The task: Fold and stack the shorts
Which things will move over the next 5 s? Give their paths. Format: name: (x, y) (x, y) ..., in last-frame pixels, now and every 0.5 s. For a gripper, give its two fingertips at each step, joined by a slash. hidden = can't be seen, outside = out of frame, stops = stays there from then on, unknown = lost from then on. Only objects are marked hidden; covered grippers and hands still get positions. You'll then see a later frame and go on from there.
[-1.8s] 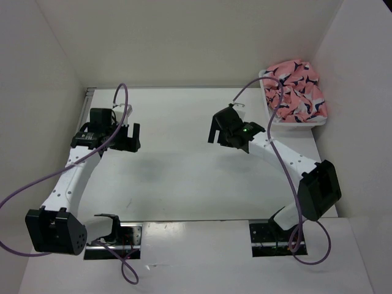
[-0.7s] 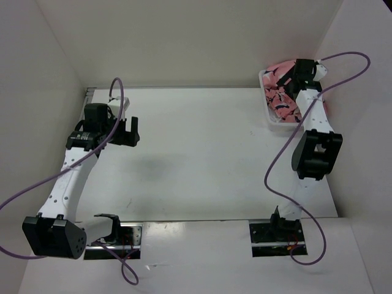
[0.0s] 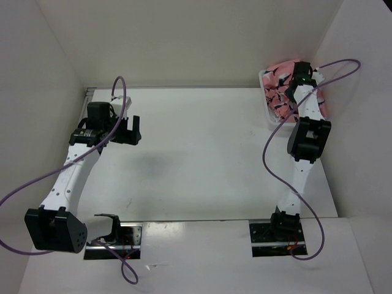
pink shark-print shorts: (295, 92) (216, 51) (190, 149) (186, 163) (185, 168) (185, 168) (185, 168) (184, 167) (177, 145) (189, 113) (203, 123)
robot's left gripper: (121, 133)/(140, 137) (116, 123)/(136, 127) (88, 116)/(113, 117) (113, 142)/(133, 144) (113, 161)/(132, 161) (113, 161)/(127, 160) (112, 166)/(128, 164) (120, 164)/(122, 164) (106, 130)/(106, 130) (92, 84)/(92, 84) (91, 81)/(91, 81)
robot's right gripper: (291, 99)/(291, 99) (237, 12)/(237, 12) (202, 81)/(218, 87) (214, 118)/(230, 123) (187, 166)/(207, 167) (184, 172)/(196, 173) (188, 168)/(193, 168) (191, 167)/(192, 167) (211, 130)/(212, 130) (238, 80)/(238, 80) (267, 100)/(267, 100)

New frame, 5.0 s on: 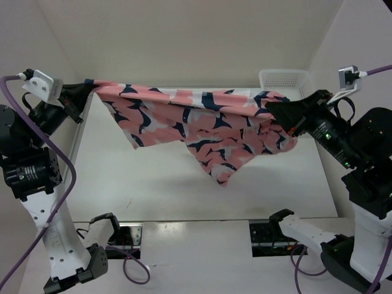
pink shark-print shorts: (203, 123) (189, 153) (181, 165) (180, 167) (178, 169) (177, 170) (177, 170) (177, 170) (176, 170) (175, 169) (186, 135)
robot's left gripper: (91, 81)/(91, 81) (104, 101)/(104, 101) (115, 126)/(115, 126) (114, 124)/(114, 124) (113, 124)/(113, 124) (113, 124)/(113, 124) (113, 124)/(113, 124) (112, 123)/(112, 123) (112, 123)/(112, 123) (112, 123)/(112, 123) (103, 100)/(103, 100)
robot's right gripper: (267, 100)/(267, 100) (229, 135)/(229, 135) (221, 136)/(224, 137) (219, 130)/(225, 133) (221, 123)/(231, 130) (214, 154)/(224, 160) (204, 161)/(216, 167) (203, 157)/(214, 163) (202, 151)/(212, 157) (208, 157)/(208, 157) (229, 104)/(229, 104)

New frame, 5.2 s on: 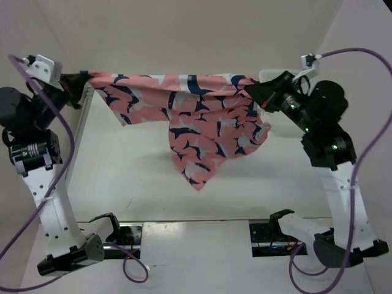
pink shark-print shorts: (193, 114) (202, 113) (167, 149) (178, 162) (175, 143) (179, 136) (194, 144) (199, 151) stops
robot's left gripper: (87, 73)/(87, 73) (54, 48)/(54, 48) (75, 59)/(75, 59) (109, 104)/(109, 104) (105, 95)/(105, 95) (110, 98)/(110, 98) (150, 129)/(150, 129) (158, 164)/(161, 168) (152, 166)/(163, 178) (153, 150)/(162, 155) (146, 149)/(155, 152)
robot's right gripper: (247, 86)/(247, 86) (299, 94)/(299, 94) (242, 112)/(242, 112) (221, 124)/(221, 124) (208, 97)/(208, 97) (209, 98)/(209, 98) (229, 97)/(229, 97) (245, 121)/(246, 122) (256, 120)/(258, 122) (228, 133)/(235, 138) (228, 137)/(236, 142)

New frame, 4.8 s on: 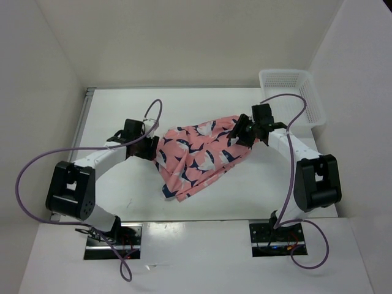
pink shark-print shorts: (200, 153) (200, 153) (200, 153) (197, 154) (194, 155) (193, 155) (191, 156) (188, 157) (147, 172) (130, 178) (130, 178)
robot's left gripper: (145, 152)/(155, 156) (151, 150)/(157, 153) (154, 152)/(160, 154) (152, 151)/(152, 151) (137, 140)/(147, 142) (142, 143)/(154, 147) (171, 167)/(181, 176) (175, 177)/(184, 187) (160, 152)/(171, 161) (146, 145)/(159, 152) (146, 145)/(159, 152)
robot's right gripper: (227, 137)/(236, 142) (228, 137)/(237, 142) (228, 137)/(237, 142) (228, 137)/(237, 142) (229, 137)/(238, 143) (236, 135)/(247, 143) (242, 138)/(253, 148) (241, 143)/(241, 143) (187, 166)/(203, 175) (184, 153)/(202, 155) (180, 164)/(196, 163)

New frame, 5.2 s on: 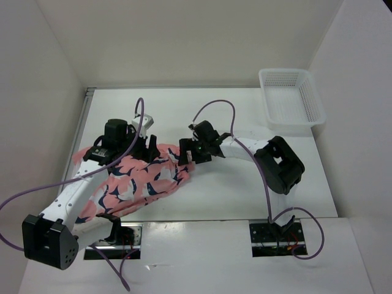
pink shark-print shorts: (130, 178) (141, 171) (182, 143) (201, 133) (201, 132) (211, 133) (205, 140) (199, 141) (193, 141) (188, 143) (186, 145)
robot's left gripper: (147, 146)/(160, 153) (147, 147)/(160, 154) (152, 149)/(164, 156) (158, 148)/(170, 154) (163, 134)/(174, 139) (180, 152)/(189, 159) (171, 147)/(183, 157) (155, 157)/(166, 162) (159, 158)/(169, 164) stops
robot's right gripper: (179, 164)/(195, 163) (184, 164)/(185, 164) (223, 137)/(223, 137) (236, 134)/(236, 134) (239, 130)/(239, 130) (241, 127)/(241, 127) (233, 120)/(233, 120) (225, 121)/(225, 121) (208, 119)/(208, 119) (191, 123)/(191, 123) (179, 128)/(179, 128)

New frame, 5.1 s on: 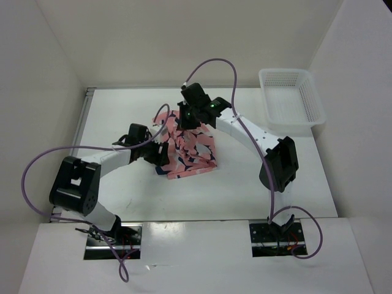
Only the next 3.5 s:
robot's left gripper: (158, 156)/(169, 162) (145, 143)/(156, 147) (132, 140)/(145, 143) (153, 136)/(162, 141) (160, 149)/(168, 153) (156, 151)/(166, 156) (147, 129)/(162, 137) (140, 131)/(157, 140)
robot's right gripper: (179, 129)/(179, 129) (176, 128)/(176, 128) (156, 132)/(174, 130) (193, 122)/(195, 123) (189, 122)/(191, 122) (188, 115)/(197, 118) (218, 92)/(238, 99) (237, 117)/(258, 125)

